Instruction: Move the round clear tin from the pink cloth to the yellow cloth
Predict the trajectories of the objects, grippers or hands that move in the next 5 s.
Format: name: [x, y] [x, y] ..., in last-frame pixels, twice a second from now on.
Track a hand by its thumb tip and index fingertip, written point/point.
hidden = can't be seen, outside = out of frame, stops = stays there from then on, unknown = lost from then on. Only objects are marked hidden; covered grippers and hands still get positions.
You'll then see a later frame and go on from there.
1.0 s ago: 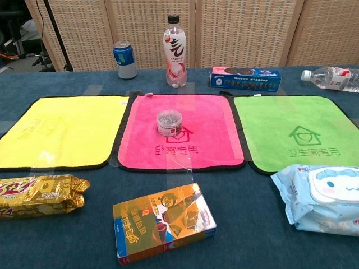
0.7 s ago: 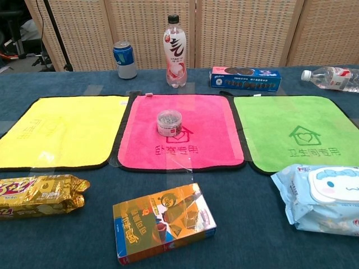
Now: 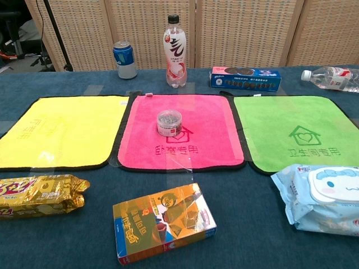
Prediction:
round clear tin: [169, 123] [169, 123] [169, 123] [169, 123] [169, 123] [169, 123] [162, 123] [144, 125] [128, 128] [91, 135] [71, 135]
robot hand: outside [0, 105]/[19, 68] [36, 113]/[94, 78] [92, 116]/[144, 90] [141, 124]/[187, 101] [156, 140]/[200, 120] [141, 145]/[183, 126] [117, 145]/[161, 127] [94, 145]/[143, 128] [61, 151]/[112, 134] [35, 146]/[90, 128]

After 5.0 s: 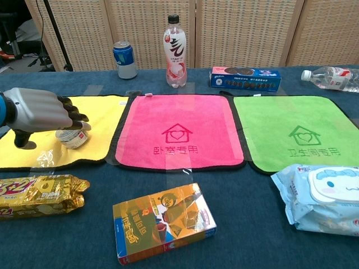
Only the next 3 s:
round clear tin: [71, 135] [57, 136] [60, 135] [66, 135] stops
robot hand: [35, 146]/[90, 128] [10, 140]/[68, 122] [1, 125]/[54, 105] [10, 103]/[57, 69] [17, 97]/[49, 41] outside outside

